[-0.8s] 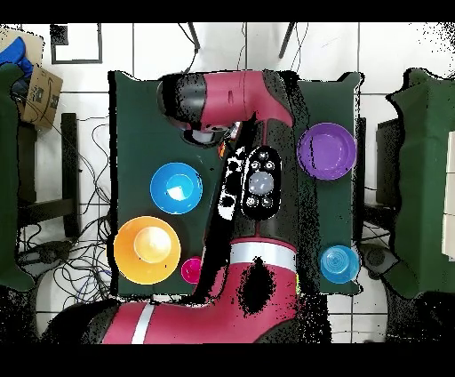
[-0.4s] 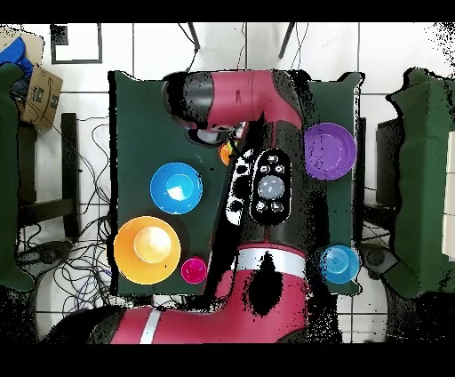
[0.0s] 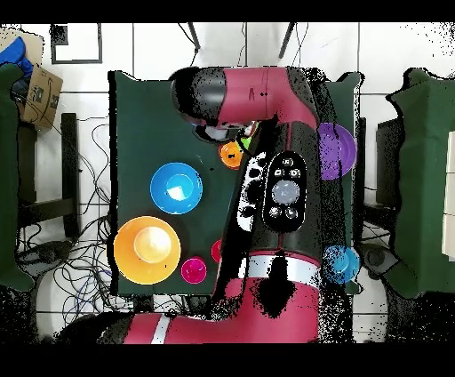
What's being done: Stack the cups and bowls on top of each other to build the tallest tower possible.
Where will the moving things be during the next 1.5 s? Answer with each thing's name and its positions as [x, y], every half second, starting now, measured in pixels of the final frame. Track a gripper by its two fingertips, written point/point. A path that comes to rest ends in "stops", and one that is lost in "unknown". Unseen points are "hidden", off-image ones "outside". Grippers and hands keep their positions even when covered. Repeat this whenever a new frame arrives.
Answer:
green cup: [251, 139] [248, 137] [246, 136] [247, 129]
gripper: [243, 128]/[243, 128] [238, 125]/[238, 125] [235, 122]/[235, 122] [235, 112]/[235, 112]

